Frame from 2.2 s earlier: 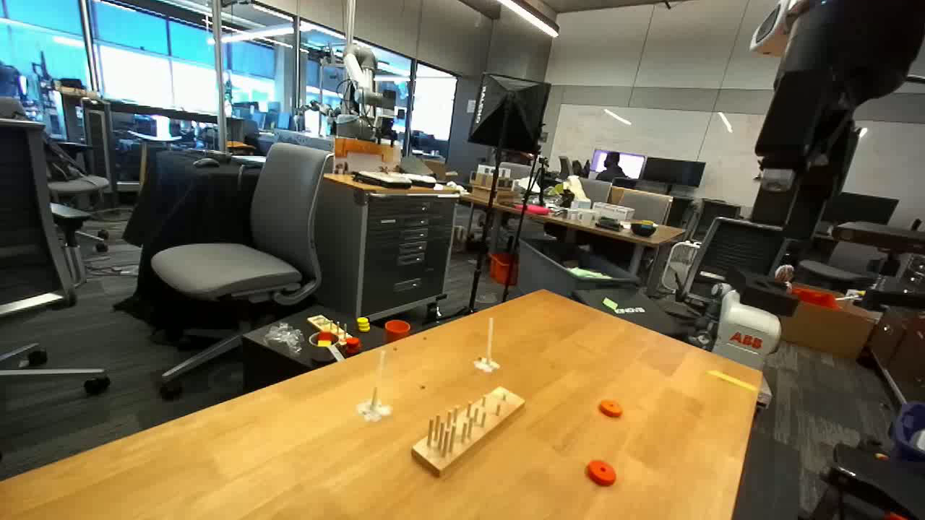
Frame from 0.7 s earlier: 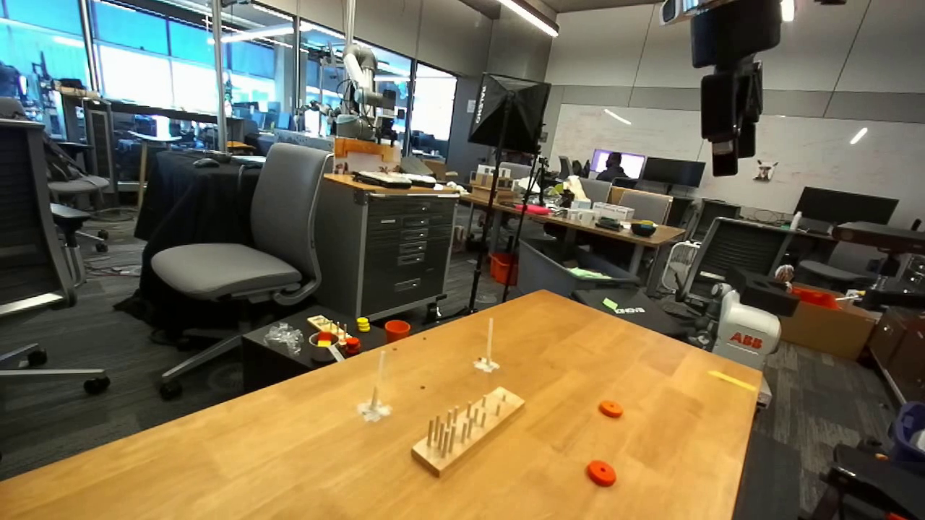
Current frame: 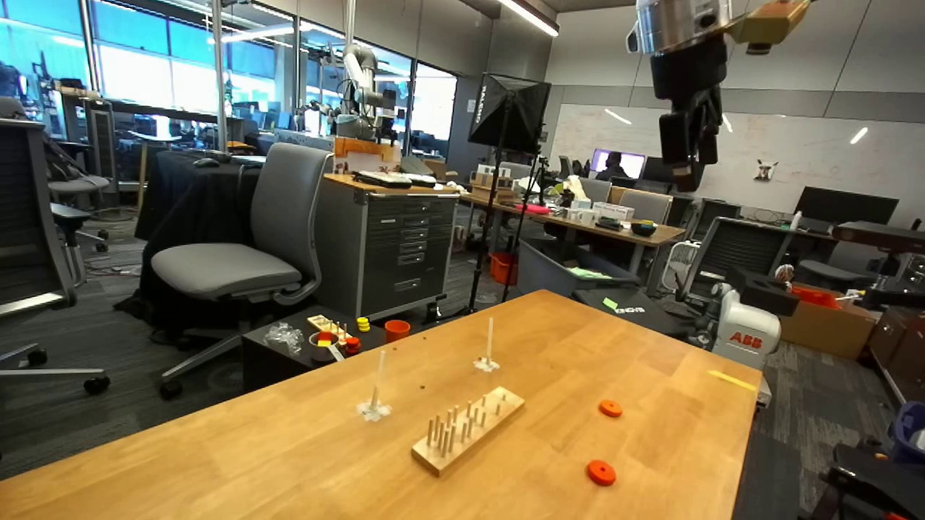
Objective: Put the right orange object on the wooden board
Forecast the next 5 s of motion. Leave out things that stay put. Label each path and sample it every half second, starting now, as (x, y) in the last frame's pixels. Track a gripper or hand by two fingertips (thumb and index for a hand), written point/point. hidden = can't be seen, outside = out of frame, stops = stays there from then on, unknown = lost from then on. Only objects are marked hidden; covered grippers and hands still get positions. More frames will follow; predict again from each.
gripper: (707, 164)/(687, 189) (709, 200)/(699, 233) (692, 211)/(685, 239) (617, 303)/(603, 319) (594, 339)/(577, 349) (593, 360)/(575, 375) (599, 385)/(582, 402) (610, 398)/(594, 416) (613, 403)/(601, 414) (628, 407)/(620, 415) (615, 407)/(607, 415)

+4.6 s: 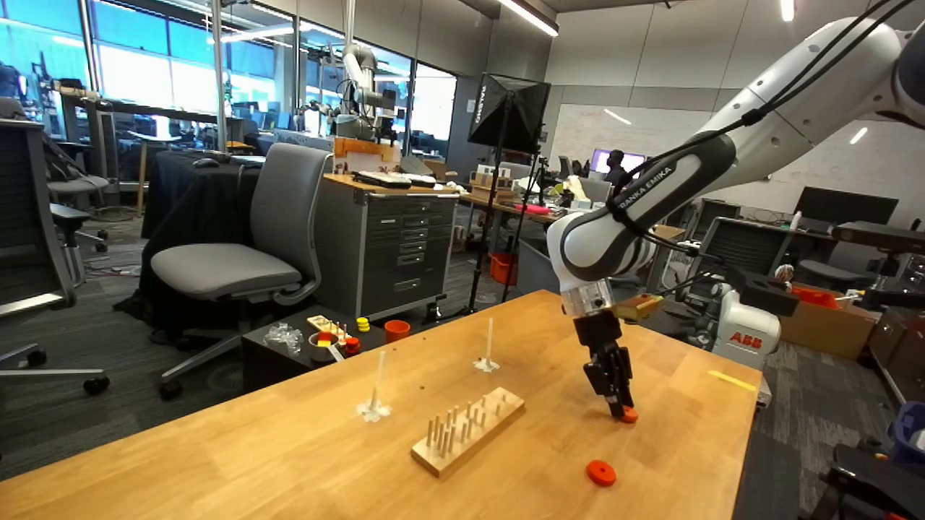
orange disc: (626, 415) (604, 410) (566, 399) (528, 389) (513, 396) (499, 403) (497, 403) (501, 403) (498, 400) (497, 402) (499, 415)
human hand: outside outside outside (851, 326)/(829, 321) (850, 337)/(827, 333) (850, 348)/(824, 344) (856, 352)/(832, 348) (858, 354)/(834, 349) (855, 354)/(830, 350) (860, 355)/(834, 351) (864, 357)/(838, 354)
gripper: (628, 408)/(621, 416) (609, 406)/(600, 413) (570, 396)/(558, 403) (533, 383)/(519, 389) (517, 384)/(501, 390) (506, 397)/(490, 404) (503, 397)/(488, 404) (508, 397)/(493, 404) (505, 395)/(489, 401) (505, 396)/(489, 403) (506, 408)/(490, 416)

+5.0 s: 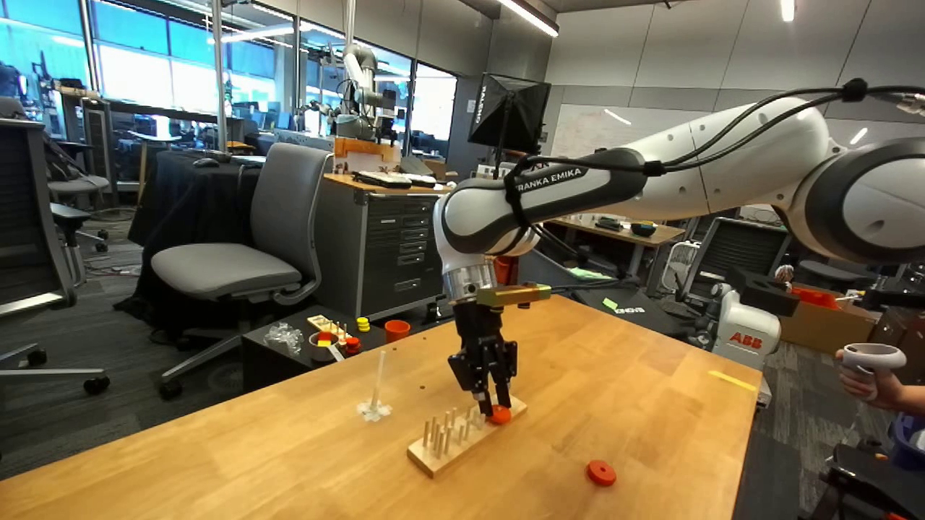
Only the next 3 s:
orange disc: (499, 415) (500, 400) (502, 386) (512, 390) (523, 394) stops
wooden peg board: (465, 433) (468, 416) (471, 399) (484, 405) (497, 412) stops
human hand: (864, 357)/(838, 354) (887, 319)/(863, 323) (909, 282)/(887, 292) (907, 313)/(885, 319) (905, 344)/(883, 347) (911, 312)/(892, 318) (916, 264)/(900, 273)
gripper: (506, 408)/(490, 416) (513, 405)/(486, 417) (514, 380)/(488, 390) (528, 354)/(506, 360) (546, 378)/(537, 381) (554, 400)/(554, 400) (542, 376)/(542, 376)

